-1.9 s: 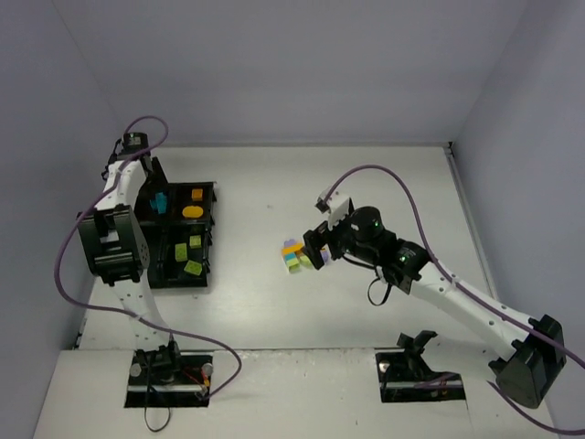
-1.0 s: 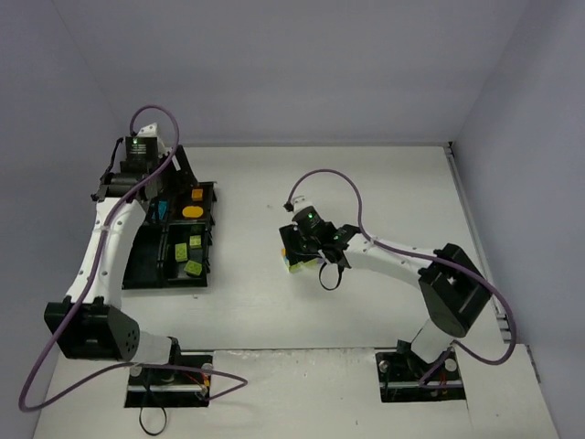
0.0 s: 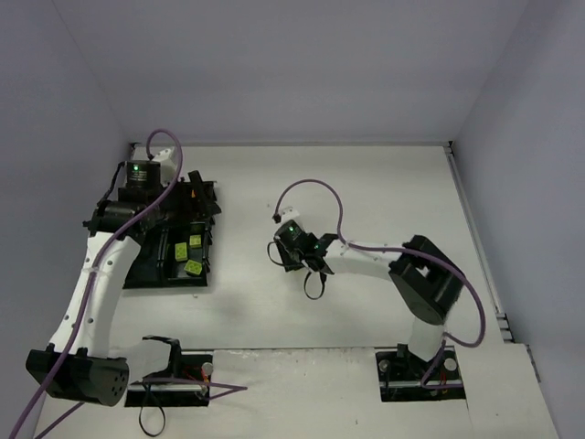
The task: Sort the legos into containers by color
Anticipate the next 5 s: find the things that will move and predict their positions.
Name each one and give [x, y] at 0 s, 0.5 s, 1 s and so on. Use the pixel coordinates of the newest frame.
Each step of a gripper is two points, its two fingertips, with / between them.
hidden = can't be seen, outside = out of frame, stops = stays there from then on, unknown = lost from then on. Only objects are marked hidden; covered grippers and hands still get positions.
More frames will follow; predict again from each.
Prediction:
small purple brick: hidden [285, 229] [285, 229] [282, 226] [266, 219] [242, 216] [239, 223] [243, 227] [257, 230] [266, 230] [267, 228]
long orange brick: hidden [288, 237] [290, 235] [288, 231] [273, 222] [250, 217] [247, 225] [251, 230] [264, 234] [272, 234] [274, 230]
small teal brick: hidden hidden hidden hidden [297, 253] [295, 259] hidden [283, 278] stops
robot's left gripper: [198, 217]/[220, 210] [263, 223]/[282, 219] [281, 227]/[294, 224] [290, 227]/[294, 226] [265, 213]/[269, 212] [243, 213]/[247, 211] [239, 219]/[243, 218] [240, 223]/[244, 221] [261, 230]/[265, 229] [267, 227]/[271, 226] [269, 224]/[272, 223]
robot's right gripper: [286, 262]/[293, 259] [285, 244]/[291, 238] [286, 249]/[292, 242] [291, 251]/[296, 244] [296, 260]/[301, 253] [288, 265]/[293, 258] [279, 285]/[285, 277] [271, 276]/[289, 249] [266, 254]/[284, 224] stops

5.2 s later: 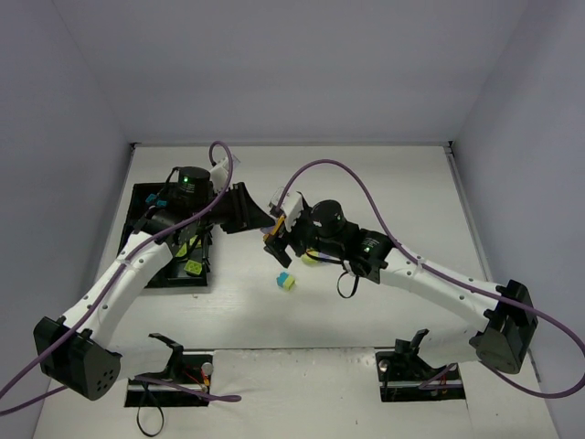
small purple brick: [267, 228] [270, 231] [257, 236] [215, 244] [173, 253] [152, 257] hidden hidden hidden hidden hidden
long orange brick: [274, 230] [278, 233] [282, 237] [287, 244] [293, 250] [295, 255] [286, 249] [283, 246] [283, 246] [261, 226] [221, 204]
robot's left gripper: [269, 224]/[273, 223] [270, 224]/[274, 222] [271, 230]/[275, 229] [202, 217]/[207, 215] [139, 245]/[144, 240] [140, 251]/[158, 235] [238, 232]/[255, 225] [276, 245]/[290, 240] [285, 247]/[289, 246] [277, 239]/[281, 237] [208, 189]/[213, 187]
robot's right gripper: [264, 248]/[279, 222] [267, 241]/[279, 223] [279, 254]/[291, 236] [289, 264]/[301, 247] [289, 267]/[301, 250] [288, 269]/[299, 251] [279, 262]/[289, 243] [275, 259]/[285, 239] [276, 260]/[285, 241] [277, 255]/[297, 227] [284, 247]/[305, 226]

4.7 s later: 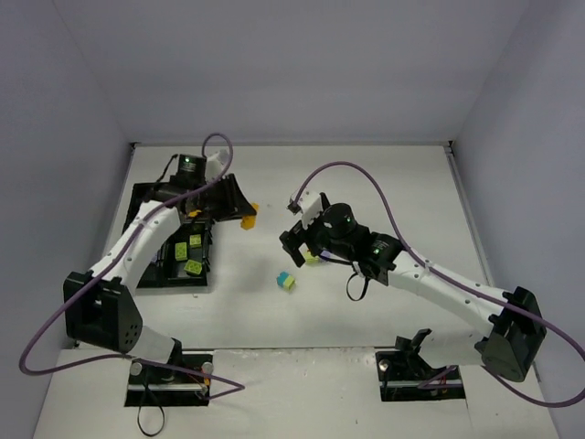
long orange brick: [250, 216] [206, 198] [195, 202] [194, 206] hidden hidden hidden hidden hidden hidden hidden
small teal brick: [282, 279] [282, 279] [282, 279] [282, 279] [282, 279] [282, 279] [282, 279] [281, 279] [277, 253] [279, 246] [280, 247]
robot's left gripper: [250, 216]/[255, 214] [196, 186]/[201, 183] [185, 192]/[200, 186] [194, 194]/[214, 188] [200, 216]/[221, 210] [206, 223]/[226, 218] [210, 227]/[230, 222] [214, 231]/[234, 226] [249, 242]/[266, 237] [271, 242]/[285, 237] [281, 242]/[287, 240]
robot's right gripper: [282, 247]/[305, 222] [283, 252]/[302, 232] [282, 266]/[298, 250] [282, 281]/[294, 269] [282, 285]/[293, 272] [283, 290]/[292, 279] [284, 293]/[293, 283] [284, 290]/[289, 285] [280, 263]/[284, 256] [281, 257]/[286, 250] [282, 256]/[287, 248]

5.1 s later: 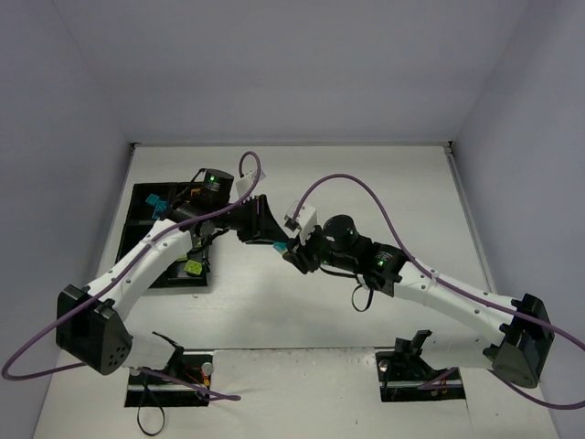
small teal brick: [281, 247] [279, 241] [212, 203] [163, 200] hidden hidden [148, 211] [148, 211] [148, 211] [148, 211] hidden
small lime brick: hidden [292, 252] [297, 258] [296, 262] [294, 258] [293, 249] [290, 245] [289, 248] [288, 249] [266, 246] [202, 234]
robot's left gripper: [283, 242]/[287, 240] [284, 241]/[288, 240] [223, 199]/[228, 196] [147, 188]/[153, 185] [148, 197]/[167, 187] [246, 222]/[263, 216] [275, 242]/[290, 239] [282, 244]/[294, 242] [292, 244]/[296, 243] [261, 236]/[266, 235] [193, 231]/[200, 229]
robot's right gripper: [282, 256]/[287, 249] [287, 256]/[292, 249] [296, 264]/[301, 257] [294, 267]/[299, 260] [294, 265]/[298, 258] [292, 254]/[297, 247] [288, 252]/[292, 244] [287, 253]/[290, 246] [287, 254]/[292, 246] [287, 254]/[307, 228] [303, 240]/[327, 227]

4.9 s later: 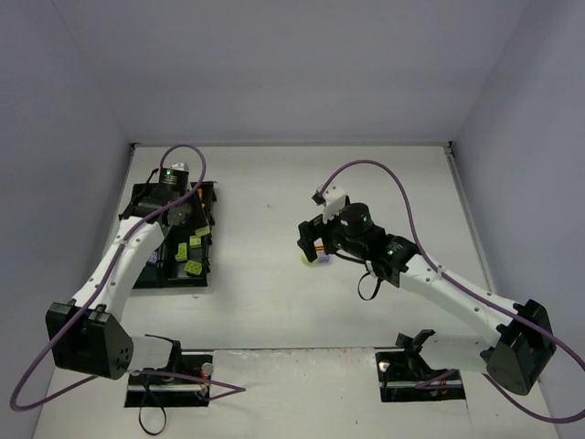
small lime brick: [203, 230] [197, 247] [197, 247] [197, 247] [197, 247] [197, 247] [197, 247] [197, 247] hidden hidden hidden
orange striped brick: [319, 249] [319, 249] [319, 249] hidden hidden hidden hidden [291, 241] stops
robot's left gripper: [201, 226]/[207, 224] [182, 236]/[201, 229] [183, 228]/[203, 221] [191, 237]/[210, 230] [193, 237]/[212, 230] [195, 240]/[214, 233] [207, 242]/[225, 236] [254, 242]/[270, 240] [287, 249]/[301, 247] [292, 248]/[302, 246] [295, 245]/[301, 244]
robot's right gripper: [298, 242]/[323, 225] [310, 247]/[333, 240] [305, 259]/[334, 255] [298, 255]/[327, 254] [300, 258]/[329, 258] [301, 256]/[327, 256] [290, 268]/[312, 260] [279, 261]/[295, 240] stops

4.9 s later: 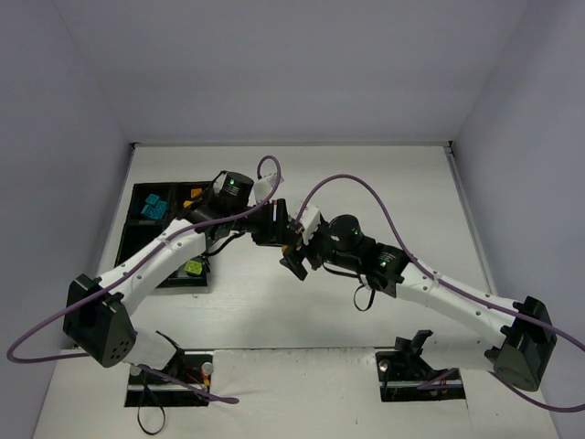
orange striped brick: [290, 245] [289, 246] [283, 244] [266, 230] [235, 221] [205, 212] [194, 209] hidden hidden hidden [194, 209]
robot's left gripper: [294, 245]/[301, 244] [294, 245]/[299, 244] [289, 244]/[293, 242] [272, 230]/[277, 229] [219, 208]/[226, 206] [194, 199]/[200, 197] [192, 198]/[212, 192] [261, 234]/[278, 233] [282, 246]/[298, 245] [287, 250]/[299, 248] [291, 257]/[296, 257]
robot's right gripper: [280, 261]/[295, 237] [280, 262]/[294, 238] [277, 261]/[291, 237] [285, 278]/[298, 256] [287, 281]/[300, 260] [287, 279]/[301, 258] [286, 275]/[301, 254] [279, 257]/[293, 234] [276, 254]/[289, 230] [276, 254]/[290, 230] [278, 262]/[292, 240]

